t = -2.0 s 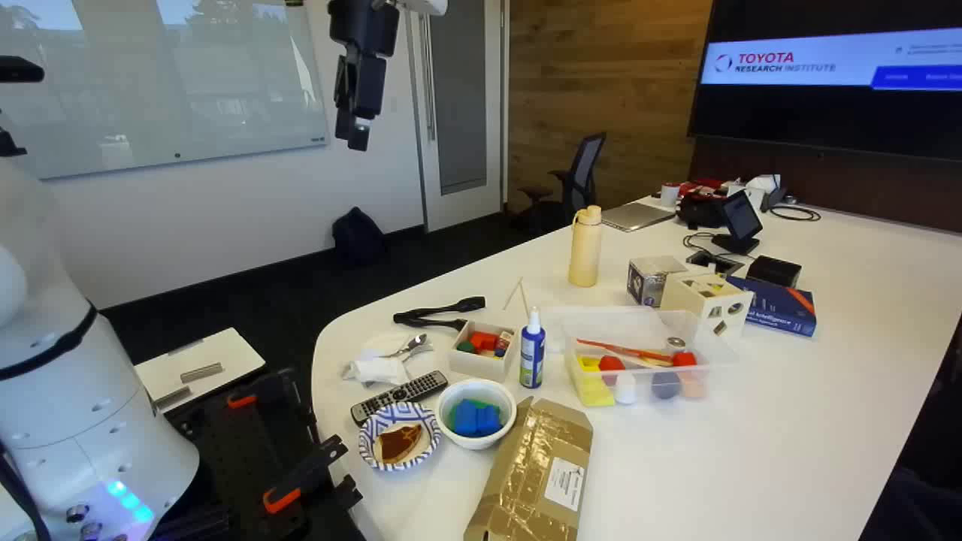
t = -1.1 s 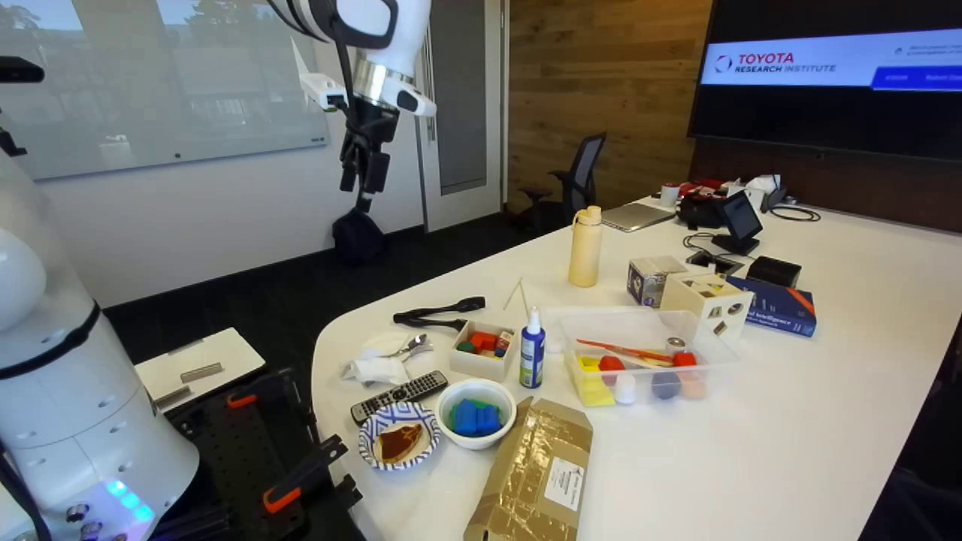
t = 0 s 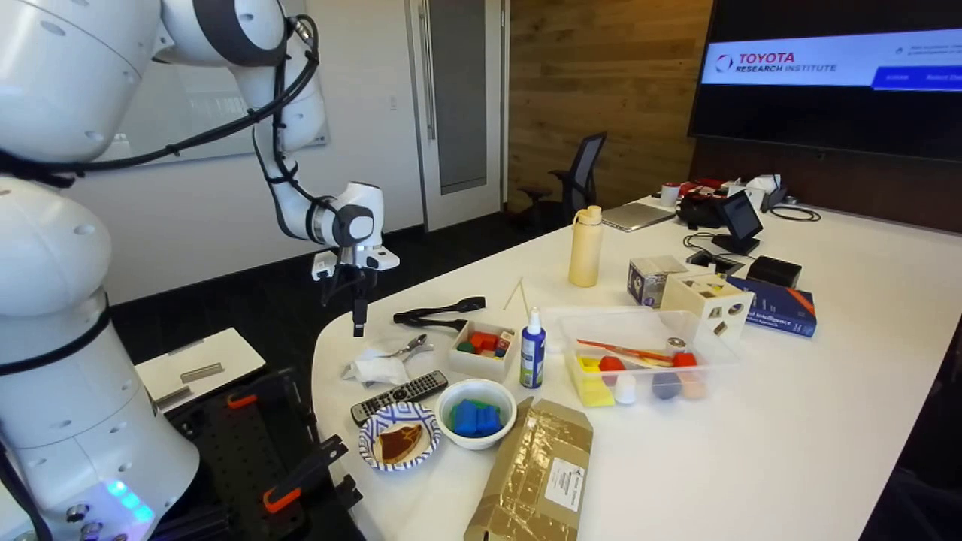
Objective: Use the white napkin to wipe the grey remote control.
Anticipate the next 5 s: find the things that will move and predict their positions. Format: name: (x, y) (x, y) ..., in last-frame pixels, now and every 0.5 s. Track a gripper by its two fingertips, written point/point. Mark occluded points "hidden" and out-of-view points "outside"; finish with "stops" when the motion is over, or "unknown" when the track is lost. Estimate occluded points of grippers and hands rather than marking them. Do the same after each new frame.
white napkin: (376, 368) (376, 367) (376, 359) (381, 347) (387, 326) (396, 348) (403, 369) (384, 381) (352, 390) (364, 394) (397, 386)
gripper: (360, 335)/(358, 320) (369, 349)/(370, 335) (373, 357)/(373, 347) (379, 342)/(379, 340) (387, 312)/(387, 312) (399, 336)/(399, 336) (404, 368)/(404, 367) (381, 381)/(381, 380) (339, 386)/(339, 386) (356, 385)/(357, 385) (405, 374)/(405, 374)

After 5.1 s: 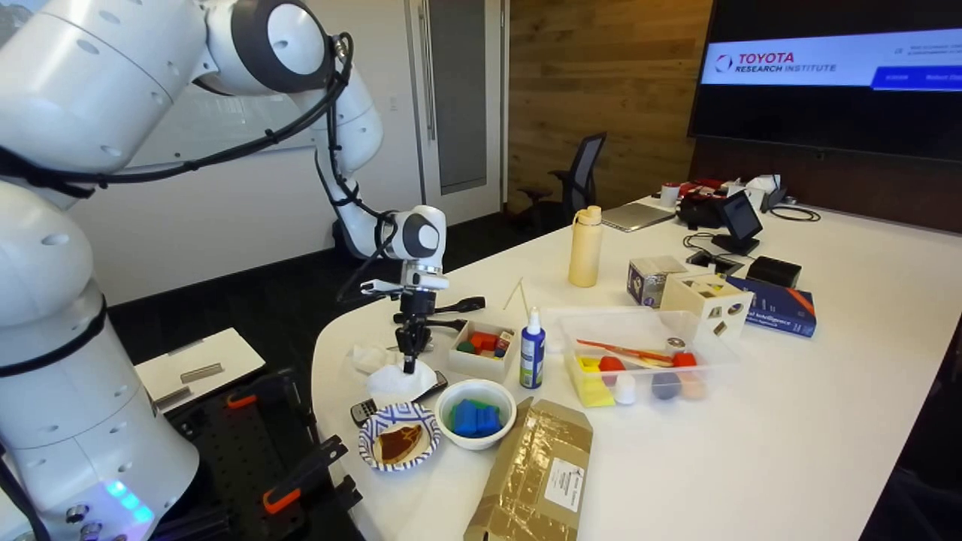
white napkin: (401, 385) (418, 376) (428, 369) (413, 370) (377, 385) (359, 400) (375, 393) (398, 385) (422, 376) stops
gripper: (409, 373)/(409, 373) (432, 363)/(432, 363) (442, 355)/(442, 355) (417, 358)/(417, 358) (367, 390)/(368, 389) (341, 409)/(341, 409) (369, 397)/(369, 397) (399, 381)/(399, 380) (422, 369)/(422, 369) (434, 369)/(434, 369) (419, 372)/(419, 371)

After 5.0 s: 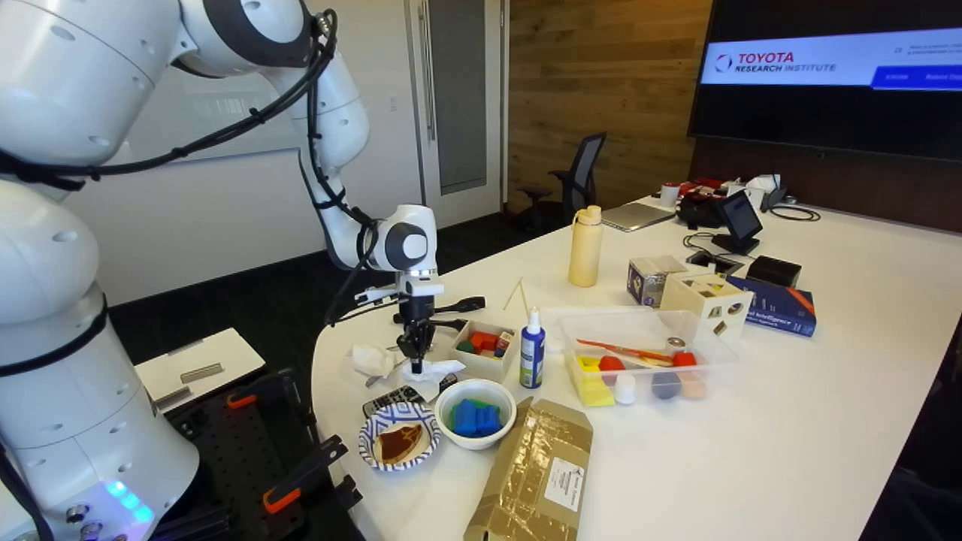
white napkin: (427, 377) (393, 382) (356, 406) (380, 394) (404, 383) (422, 374) (419, 372) (417, 371) (399, 379) (373, 384) (371, 345)
gripper: (419, 372)/(419, 371) (382, 375)/(383, 375) (346, 401)/(346, 400) (360, 395)/(360, 395) (401, 374)/(401, 374) (428, 360)/(428, 360) (449, 345)/(449, 345) (432, 350)/(432, 349) (390, 377)/(390, 377) (364, 384)/(364, 384) (373, 325)/(373, 325)

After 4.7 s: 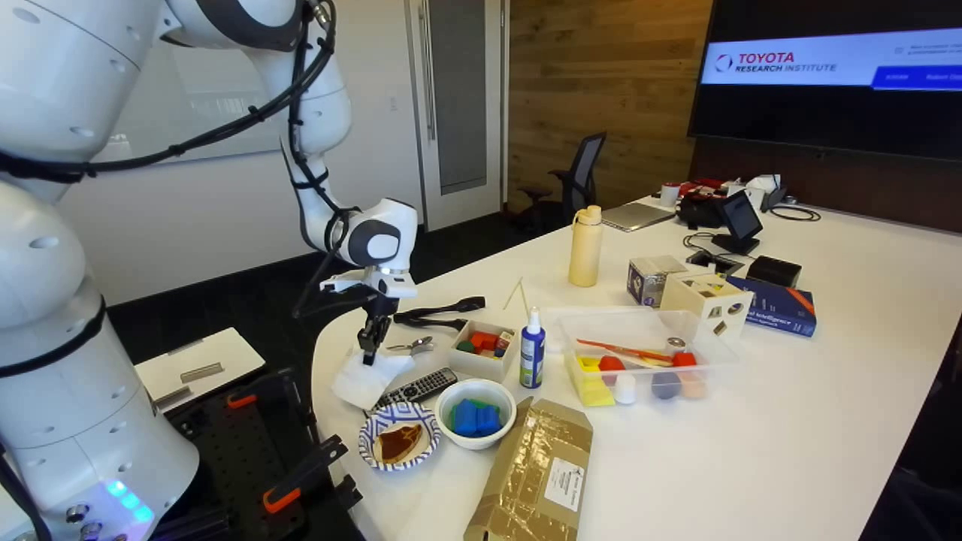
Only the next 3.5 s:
white napkin: (368, 377) (374, 317) (375, 320) (375, 325) stops
gripper: (370, 364)/(370, 364) (373, 294)/(373, 294) (380, 296)/(379, 296) (373, 316)/(373, 316) (373, 320)/(370, 314) (379, 313)/(369, 297) (396, 299)/(385, 282) (403, 309)/(394, 290)

